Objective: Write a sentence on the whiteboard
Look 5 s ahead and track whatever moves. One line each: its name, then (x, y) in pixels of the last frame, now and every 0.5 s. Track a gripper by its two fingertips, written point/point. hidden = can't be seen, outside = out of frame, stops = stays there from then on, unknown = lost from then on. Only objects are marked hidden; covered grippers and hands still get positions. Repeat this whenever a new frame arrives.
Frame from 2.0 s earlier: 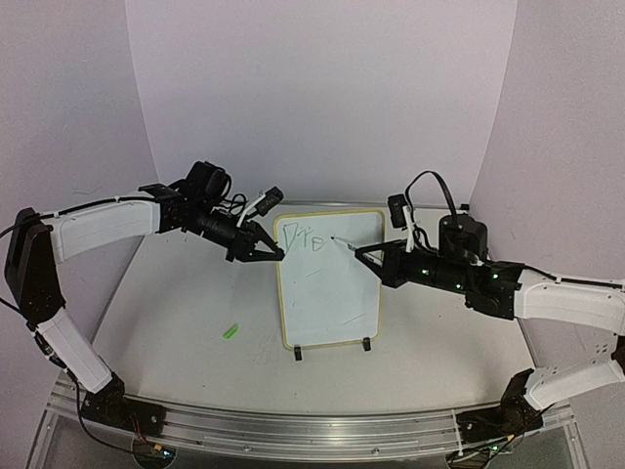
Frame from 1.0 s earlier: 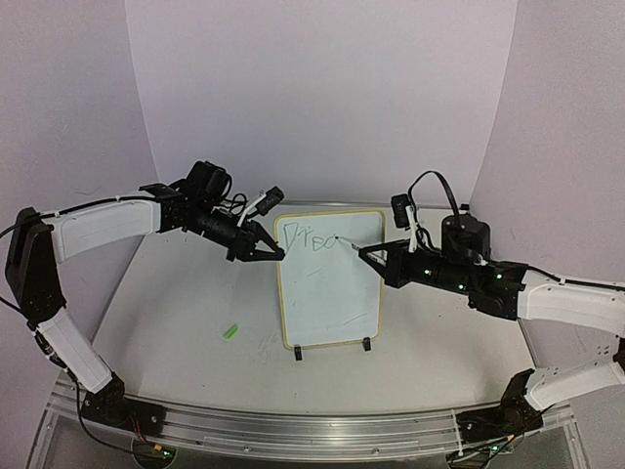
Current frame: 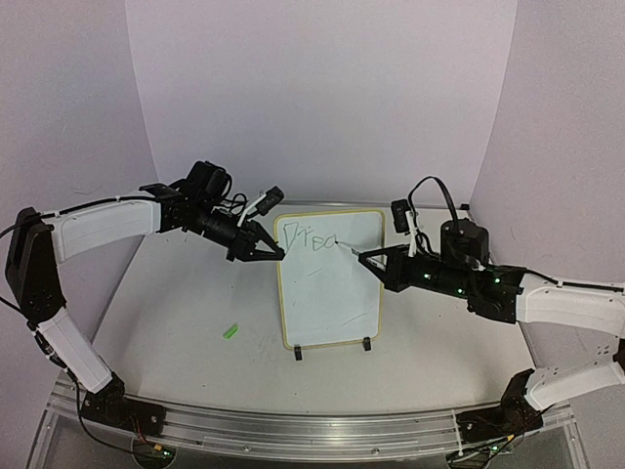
white marker pen: (361, 255) (367, 254) (377, 245) (375, 248) (370, 251) (372, 259) (375, 249) (377, 250) (377, 255) (377, 258) (379, 249)
right gripper: (360, 254)/(358, 259) (366, 252)/(364, 258) (376, 243)/(374, 249) (374, 247)/(372, 253) (369, 250)/(368, 256) (371, 257)/(369, 263) (374, 247)/(372, 253) (376, 249)/(374, 255) (376, 254)/(374, 259) (376, 257)/(374, 262) (378, 247)/(376, 253)

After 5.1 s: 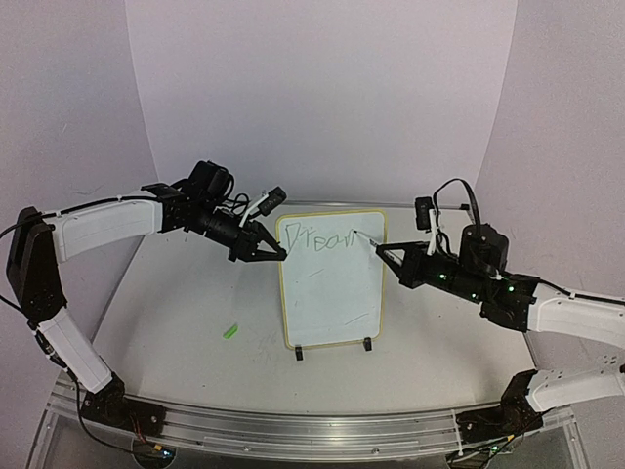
white marker pen: (379, 247) (388, 246) (389, 260) (396, 254) (396, 252) (395, 253) (395, 255) (396, 257) (397, 265) (389, 276) (391, 268)
right gripper: (378, 245)/(376, 251) (386, 243)/(384, 249) (387, 258)/(386, 264) (395, 252)/(393, 258) (394, 249)/(392, 255) (393, 250)/(391, 256) (393, 252)/(391, 258) (394, 255)/(392, 261) (396, 264)/(394, 269) (387, 274)/(385, 279) (389, 266)/(388, 272)

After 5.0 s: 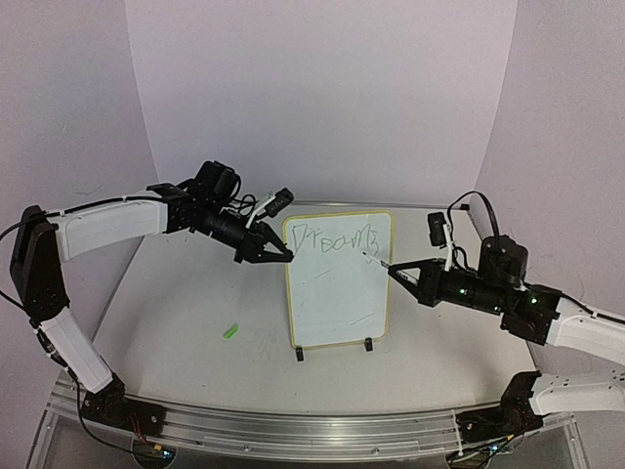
white marker pen: (391, 268) (358, 286) (319, 303) (319, 286) (330, 283) (333, 290) (336, 292) (335, 293) (336, 297) (341, 294) (339, 286)
left gripper: (293, 254)/(292, 260) (293, 254)/(292, 260) (295, 257)/(293, 262) (298, 265)/(296, 270) stops
right gripper: (390, 266)/(388, 272) (357, 284)/(355, 290) (317, 301)/(315, 307) (317, 284)/(315, 290) (329, 282)/(327, 288) (332, 289)/(330, 295) (335, 291)/(334, 297) (333, 293)/(332, 299) (335, 297)/(334, 302) (339, 292)/(338, 298) (337, 285)/(336, 291)

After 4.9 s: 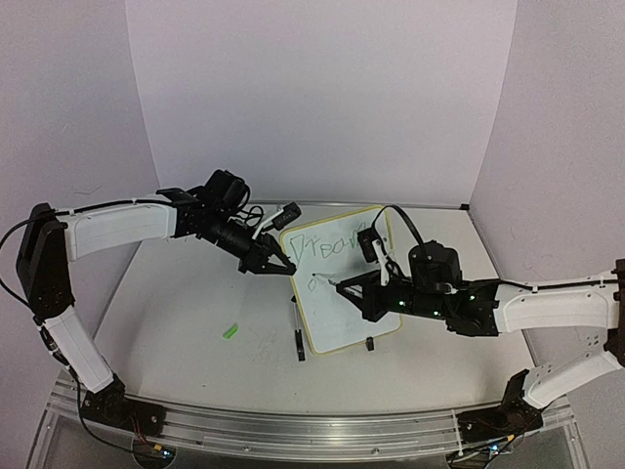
white marker pen: (339, 285) (341, 290) (348, 290) (345, 286) (345, 284) (350, 291) (350, 289) (350, 283) (354, 284) (356, 285) (360, 283)
right gripper: (337, 284)/(336, 290) (339, 289)/(338, 295) (346, 289)/(345, 295) (344, 285)/(342, 291) (344, 283)/(343, 289) (348, 290)/(347, 295) (348, 288)/(347, 293) (348, 282)/(347, 288) (352, 283)/(351, 289) (354, 284)/(353, 290) (359, 282)/(357, 287)

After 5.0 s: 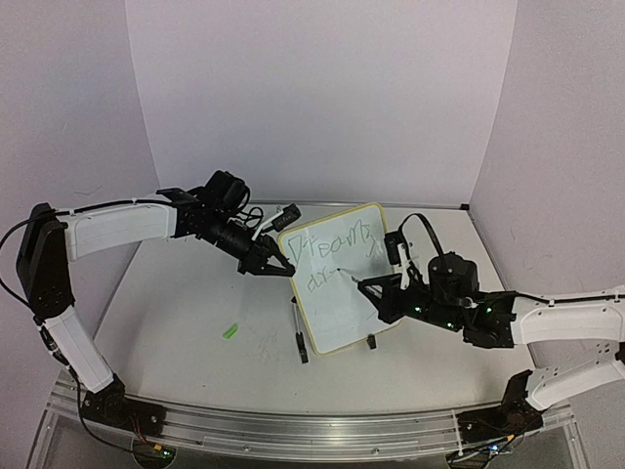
white marker pen: (360, 283) (357, 280) (355, 282) (360, 286) (362, 287) (367, 286) (358, 311) (343, 318) (332, 316) (339, 329) (337, 319)
right gripper: (359, 282)/(357, 287) (356, 279)/(355, 285) (353, 281)/(352, 287) (358, 285)/(357, 290) (360, 286)/(359, 291) (365, 285)/(364, 290) (357, 309)/(356, 315) (342, 317)/(341, 322) (331, 315)/(331, 320) (338, 328)/(337, 333) (336, 318)/(335, 323)

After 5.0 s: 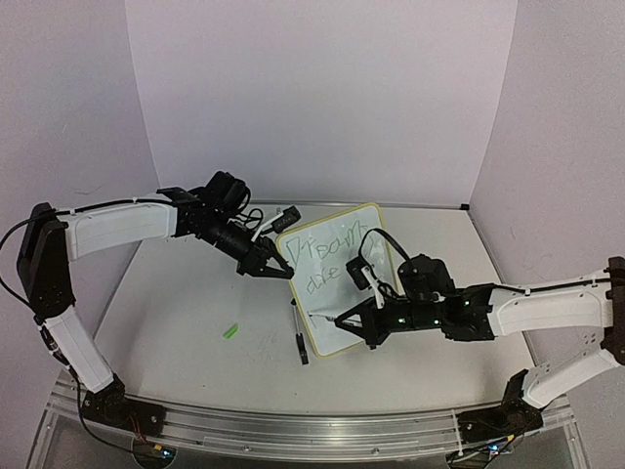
white marker pen: (337, 320) (338, 317) (339, 315) (336, 325) (343, 315) (347, 311) (348, 313) (342, 318) (345, 323) (347, 318) (347, 315)
right gripper: (336, 319)/(335, 323) (337, 316)/(336, 322) (338, 314)/(337, 320) (334, 324)/(333, 329) (342, 314)/(341, 319) (346, 310)/(345, 316) (347, 312)/(346, 318) (341, 317)/(340, 323) (344, 322)/(343, 328) (346, 317)/(345, 323) (346, 314)/(345, 320)

